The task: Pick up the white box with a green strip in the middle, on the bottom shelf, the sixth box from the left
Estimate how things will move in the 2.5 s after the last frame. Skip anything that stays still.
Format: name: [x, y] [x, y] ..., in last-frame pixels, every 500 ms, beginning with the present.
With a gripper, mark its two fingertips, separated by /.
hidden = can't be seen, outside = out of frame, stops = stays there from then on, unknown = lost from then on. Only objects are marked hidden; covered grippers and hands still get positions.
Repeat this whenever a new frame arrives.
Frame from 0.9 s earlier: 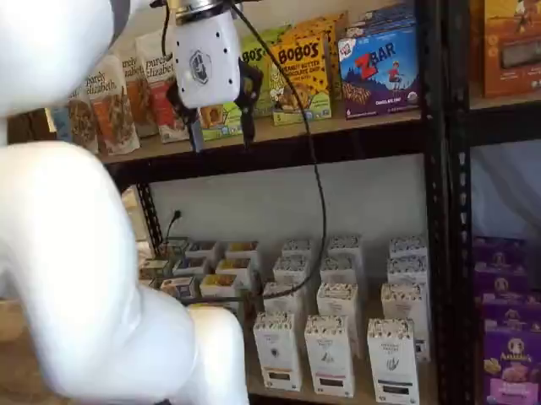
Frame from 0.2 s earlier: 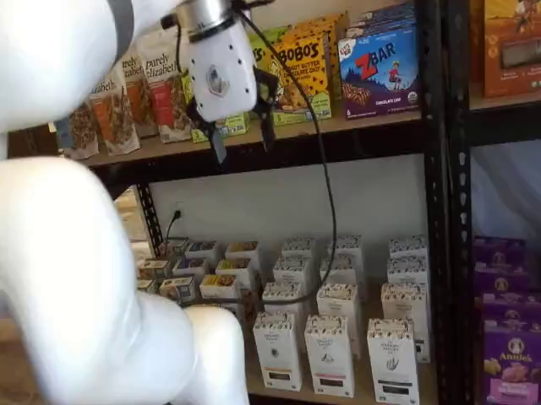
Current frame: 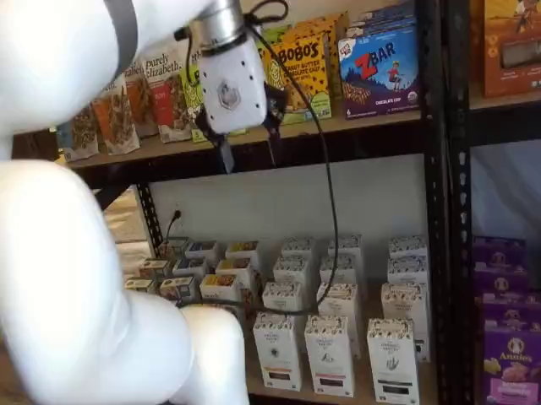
gripper: [230, 165]/[275, 156] [265, 212]/[307, 204] [295, 260]/[336, 254] [316, 312]/[356, 311] [323, 335]/[361, 334] [329, 337]/[365, 335]

